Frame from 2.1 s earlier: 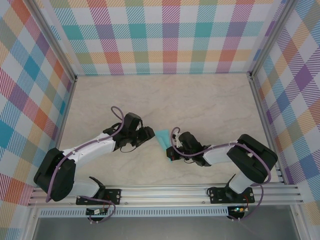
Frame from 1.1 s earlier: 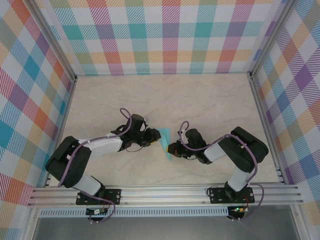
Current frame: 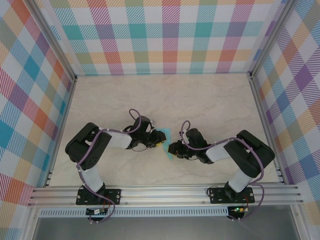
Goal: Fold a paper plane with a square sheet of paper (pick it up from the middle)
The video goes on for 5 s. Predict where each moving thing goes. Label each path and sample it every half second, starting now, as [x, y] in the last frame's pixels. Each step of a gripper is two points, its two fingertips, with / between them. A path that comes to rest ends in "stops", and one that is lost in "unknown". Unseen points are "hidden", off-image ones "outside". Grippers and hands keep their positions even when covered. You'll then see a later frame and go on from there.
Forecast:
robot's left gripper: [164, 142]/[166, 139] [165, 141]/[167, 139] [165, 142]/[168, 139] [164, 133]/[169, 130] [167, 141]/[172, 138] [169, 141]/[174, 138] stops
robot's right gripper: [167, 150]/[168, 151] [165, 146]/[167, 147] [168, 149]/[169, 149] [171, 151]/[171, 151] [170, 150]/[170, 150] [170, 150]/[171, 150] [172, 151]/[173, 152] [172, 152]/[174, 154] [171, 151]/[172, 152] [172, 154]/[173, 154] [173, 156]/[174, 157]

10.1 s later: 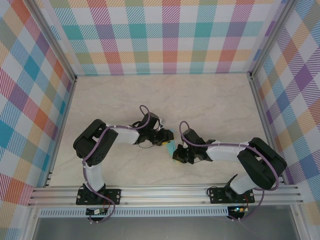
robot's right gripper: [173, 159]/[174, 159] [174, 160]/[175, 160] [176, 161]/[176, 161] [176, 156]/[176, 156] [171, 154]/[171, 155] [173, 157]/[173, 158] [175, 157]/[176, 157] [171, 157]/[172, 158] [174, 160]/[174, 161] [176, 159]/[178, 160] [169, 152]/[170, 153]

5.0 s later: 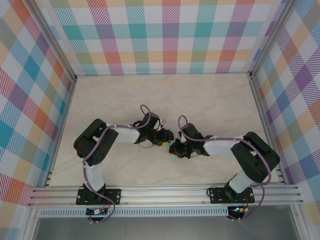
robot's left gripper: [170, 142]/[174, 140] [170, 142]/[174, 140] [170, 142]/[174, 140] [170, 142]/[175, 140] [168, 141]/[173, 139] [166, 137]/[171, 135] [164, 134]/[169, 131] [158, 125]/[163, 123] [160, 118]/[164, 117] [168, 138]/[172, 136] [167, 139]/[171, 138]

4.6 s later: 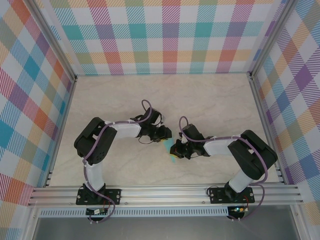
robot's left gripper: [168, 139]/[171, 137] [167, 139]/[171, 138] [167, 139]/[170, 138] [167, 139]/[170, 138] [167, 139]/[170, 138] [167, 139]/[170, 138] [167, 139]/[170, 138] [167, 139]/[170, 138] [166, 138]/[171, 136] [166, 135]/[171, 133] [163, 134]/[168, 132]
robot's right gripper: [170, 154]/[170, 154] [167, 149]/[167, 149] [170, 155]/[170, 155] [176, 164]/[177, 164] [167, 151]/[168, 152] [171, 161]/[173, 162] [169, 153]/[171, 154] [166, 150]/[168, 151] [168, 152]/[169, 152] stops

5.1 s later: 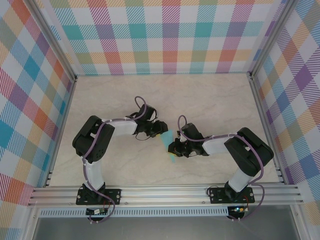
robot's left gripper: [162, 132]/[167, 130] [156, 127]/[162, 124] [155, 134]/[163, 132] [160, 137]/[170, 137] [162, 137]/[170, 137] [163, 138]/[167, 138] [161, 139]/[164, 138] [160, 140]/[160, 140] stops
robot's right gripper: [168, 152]/[168, 152] [167, 151]/[168, 152] [177, 140]/[182, 143] [185, 145]/[191, 149] [183, 148]/[190, 152] [181, 146]/[187, 150] [180, 146]/[186, 150] [177, 145]/[183, 149] [175, 145]/[182, 149] [169, 144]/[176, 147] [167, 143]/[175, 147]

